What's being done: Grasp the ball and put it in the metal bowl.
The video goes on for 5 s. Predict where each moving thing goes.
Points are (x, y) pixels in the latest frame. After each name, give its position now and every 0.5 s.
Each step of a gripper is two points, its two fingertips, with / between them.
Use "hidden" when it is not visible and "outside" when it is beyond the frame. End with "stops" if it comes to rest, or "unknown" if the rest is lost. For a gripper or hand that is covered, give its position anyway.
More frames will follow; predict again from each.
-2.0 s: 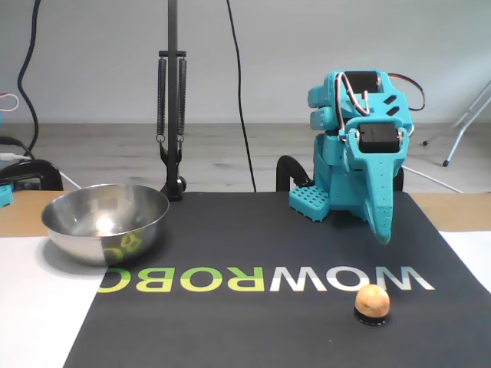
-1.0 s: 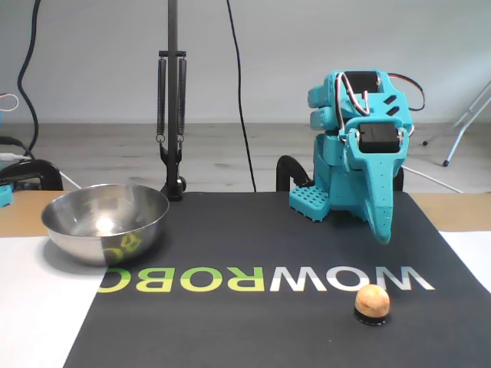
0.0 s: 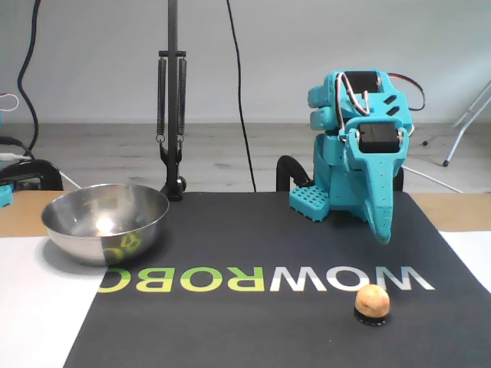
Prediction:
gripper: (382, 240)/(382, 240) (382, 240)/(382, 240) (382, 240)/(382, 240) (382, 240)/(382, 240) (382, 240)/(382, 240) (382, 240)/(382, 240) (387, 240)/(387, 240) (386, 237)/(386, 237) (384, 200)/(384, 200) (392, 182)/(392, 182) (408, 172)/(408, 172)

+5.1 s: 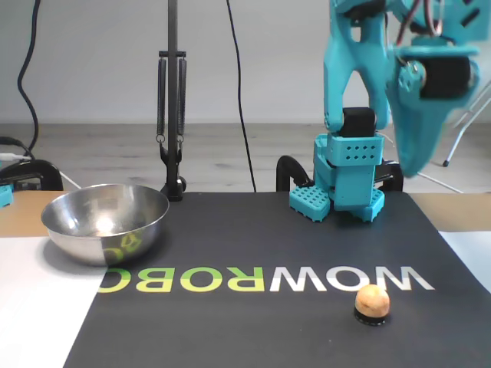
gripper: (410, 177)/(410, 177) (417, 202)/(417, 202) (415, 207)/(415, 207) (393, 210)/(393, 210) (371, 209)/(371, 209) (361, 209)/(361, 209) (359, 212)/(359, 212) (351, 224)/(351, 224) (350, 233)/(350, 233) (353, 252)/(353, 252) (355, 255)/(355, 255)

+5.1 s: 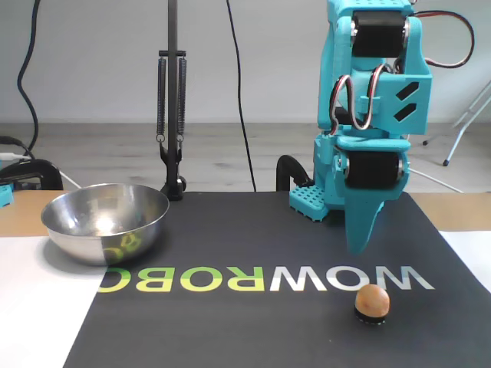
gripper: (355, 255)/(355, 255) (355, 253)/(355, 253) (355, 253)/(355, 253) (353, 265)/(353, 265) (353, 265)/(353, 265) (353, 265)/(353, 265) (353, 268)/(356, 277) (355, 268)/(358, 277) (356, 268)/(360, 277) (358, 268)/(363, 281) (358, 269)/(365, 287)

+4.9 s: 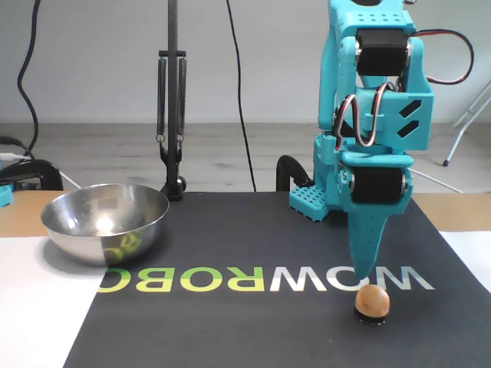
gripper: (358, 269)/(365, 287) (358, 269)/(365, 287) (358, 269)/(365, 287) (357, 269)/(366, 295) (358, 273)/(368, 299) (367, 274)/(380, 300) (367, 278)/(381, 303) (367, 278)/(381, 307) (365, 284)/(379, 316) (366, 291)/(381, 324) (368, 291)/(384, 324)

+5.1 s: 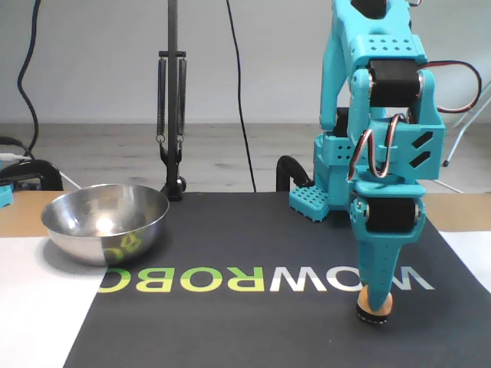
orange ball with black base: (374, 304) (374, 304) (374, 304) (373, 296) (371, 264) (351, 236) (317, 217) (284, 198) (240, 187) (205, 178) (178, 174)
gripper: (368, 291)/(384, 324) (368, 291)/(384, 324) (368, 292)/(383, 321) (366, 290)/(380, 319) (367, 257)/(380, 283) (363, 213)/(374, 232) (332, 197)/(333, 213) (286, 191)/(270, 204) (238, 181)/(207, 190) (213, 172)/(175, 179) (194, 165)/(152, 169)

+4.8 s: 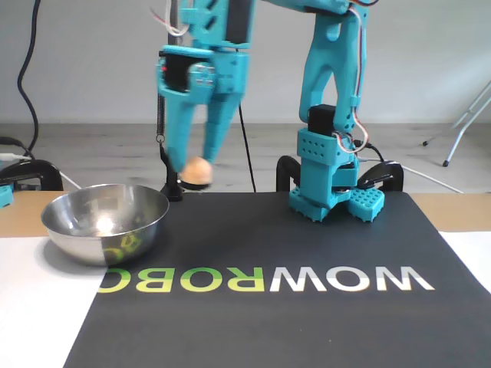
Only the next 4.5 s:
orange ball with black base: (196, 174) (151, 173) (121, 178) (115, 181) (108, 185) (101, 189) (104, 202) (108, 215) (125, 223) (130, 225)
gripper: (203, 169)/(163, 174) (162, 168)/(117, 170) (131, 175)/(85, 176) (113, 183)/(67, 184) (112, 184)/(66, 185) (112, 183)/(66, 184) (112, 183)/(66, 184) (112, 182)/(59, 183) stops

